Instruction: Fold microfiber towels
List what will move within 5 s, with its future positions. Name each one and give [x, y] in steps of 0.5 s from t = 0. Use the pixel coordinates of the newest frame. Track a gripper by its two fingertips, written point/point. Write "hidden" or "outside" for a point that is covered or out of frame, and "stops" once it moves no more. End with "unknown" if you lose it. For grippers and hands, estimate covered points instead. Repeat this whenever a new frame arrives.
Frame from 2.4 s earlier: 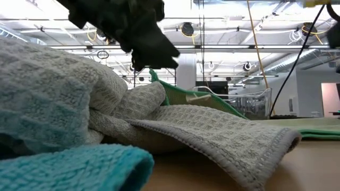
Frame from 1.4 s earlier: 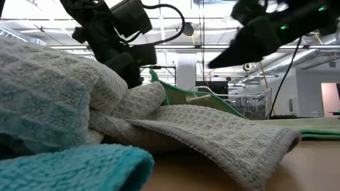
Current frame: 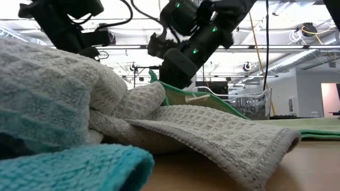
green microfiber towel: [242, 118] [242, 118] [242, 118] [244, 120] [239, 115] [231, 106] [229, 103] [228, 102] [223, 97] [214, 69] [233, 61]
robot's left gripper: [103, 90]/[106, 92] [98, 96]/[101, 99] [102, 99]/[105, 101] [115, 90]/[119, 91] [146, 61]/[148, 56] [164, 83]/[171, 76] [175, 108]/[180, 103] [175, 111]/[175, 111] [168, 54]/[168, 54] outside outside
robot's right gripper: [152, 106]/[153, 107] [154, 114]/[154, 115] [154, 125]/[154, 127] [160, 116]/[160, 116] [187, 68]/[187, 68] [201, 64]/[201, 64] [195, 57]/[195, 57] [194, 57]/[194, 57] [198, 36]/[198, 36] outside outside

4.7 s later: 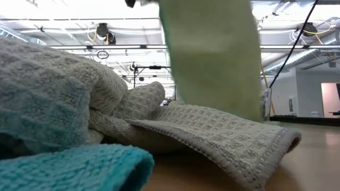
green microfiber towel: [214, 62] [246, 60] [278, 59] [277, 70] [282, 66] [291, 57] [290, 62] [284, 62] [285, 69] [281, 76] [274, 84]
robot's left gripper: [168, 0]/[168, 0] outside outside [204, 24]/[204, 24] outside outside outside outside outside [215, 2]/[215, 2] [223, 31]/[223, 31]
robot's right gripper: outside outside outside outside outside outside outside outside outside outside [267, 8]/[267, 8]

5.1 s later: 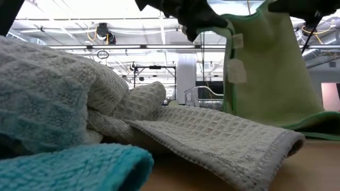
green microfiber towel: [272, 86] [270, 90] [263, 95] [259, 99] [260, 105] [260, 108] [260, 108] [263, 109] [261, 110] stops
robot's left gripper: [226, 25]/[226, 25] [224, 30]/[225, 29] [220, 41]/[220, 40] [216, 47]/[216, 46] [202, 55]/[206, 54] [202, 64]/[204, 63] [218, 107]/[218, 107] [235, 131]/[235, 131] [262, 94]/[264, 94] [271, 107]/[278, 118] [277, 112]/[279, 120]
robot's right gripper: [268, 9]/[268, 9] [274, 31]/[274, 31] [264, 57]/[264, 57] [259, 61]/[259, 61] [255, 64]/[255, 64] [253, 67]/[253, 67] [253, 67]/[253, 67] [253, 67]/[253, 67] [252, 67]/[252, 67] [250, 69]/[250, 69] [249, 72]/[249, 72]

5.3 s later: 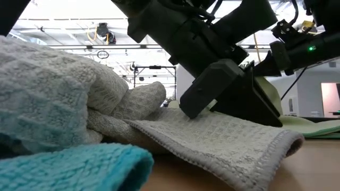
robot's left gripper: [277, 113]/[278, 122] [269, 127]/[270, 127] [239, 114]/[239, 114] [231, 123]/[231, 124] [228, 126]/[227, 127] [238, 133]/[238, 133] [235, 132]/[235, 133] [231, 124]/[230, 125] [226, 87]/[224, 86] [231, 145]/[231, 147] [280, 127]/[282, 126]
robot's right gripper: [248, 73]/[248, 73] [248, 73]/[248, 73] [248, 75]/[248, 75] [248, 75]/[248, 75] [247, 75]/[248, 75] [248, 73]/[248, 74] [250, 78]/[250, 78] [250, 78]/[250, 78] [249, 76]/[249, 76] [251, 70]/[251, 70] [260, 64]/[260, 65]

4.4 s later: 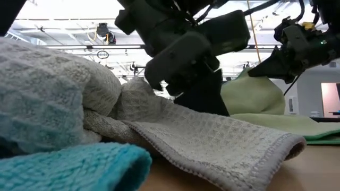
robot's left gripper: [230, 141]/[230, 143] [279, 127]/[280, 127] [289, 108]/[299, 105] [199, 78]/[208, 79] [206, 90]/[223, 88] [204, 96]/[213, 94] [204, 104]/[218, 95] [211, 106]/[216, 101] [211, 91]/[222, 82] [215, 106]/[223, 95] [218, 110]/[220, 105]
robot's right gripper: [250, 73]/[250, 73] [257, 62]/[257, 62] [260, 73]/[260, 73] [256, 63]/[256, 63] stops

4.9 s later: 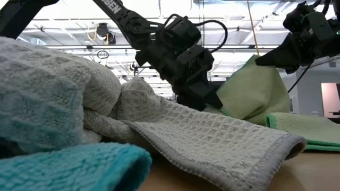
green microfiber towel: [262, 110] [257, 104] [261, 99] [262, 102] [265, 101] [263, 100] [258, 97] [257, 97] [261, 97] [265, 96] [272, 100]
robot's left gripper: [217, 113]/[220, 106] [209, 76]/[210, 76] [214, 59]/[214, 59] [217, 65]/[218, 65] [228, 63]/[228, 63] [226, 63]/[226, 62] [217, 56]/[218, 56] [218, 53]/[218, 52] [230, 52]/[230, 52] [231, 52]/[231, 51] [250, 64]/[250, 63]
robot's right gripper: [256, 62]/[256, 62] [254, 53]/[254, 53] [254, 46]/[254, 47] [271, 63]/[266, 66] [279, 58]/[269, 68] [265, 51]/[264, 51] [252, 40]/[252, 40] [280, 58]/[280, 59] [284, 64]/[283, 64] [288, 62]/[288, 63] [320, 79]/[320, 79]

